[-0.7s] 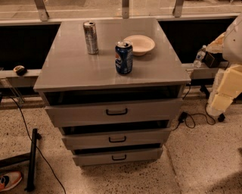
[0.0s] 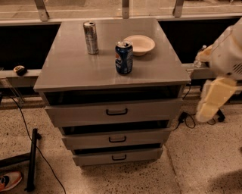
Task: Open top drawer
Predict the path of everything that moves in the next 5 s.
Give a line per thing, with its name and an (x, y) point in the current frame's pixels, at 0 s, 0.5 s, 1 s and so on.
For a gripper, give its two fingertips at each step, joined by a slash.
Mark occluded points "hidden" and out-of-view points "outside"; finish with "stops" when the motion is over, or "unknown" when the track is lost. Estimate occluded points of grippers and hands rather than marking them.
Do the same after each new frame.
gray drawer with black handle: (114, 105) (114, 105) (114, 105) (114, 105) (114, 105) (114, 105) (114, 106) (114, 109) (115, 115) stops
white gripper with yellow fingers: (196, 58)/(200, 120) (183, 80)/(190, 137) (175, 88)/(179, 141) (169, 90)/(168, 138) (160, 93)/(158, 137) (155, 95)/(154, 133) (152, 98)/(151, 125) (151, 102)/(151, 120) (150, 113)/(152, 126) (151, 100)/(155, 131) (154, 91)/(157, 131)

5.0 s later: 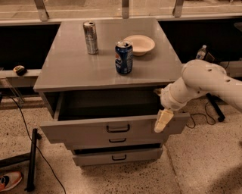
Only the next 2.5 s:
gray drawer with black handle: (115, 116) (115, 116) (115, 117) (116, 127) (117, 134) (117, 134)
white gripper with yellow fingers: (154, 91)/(157, 131) (154, 104)/(160, 137) (154, 117)/(163, 142) (161, 131)/(167, 144) (159, 126)/(166, 141) (154, 122)/(157, 129)

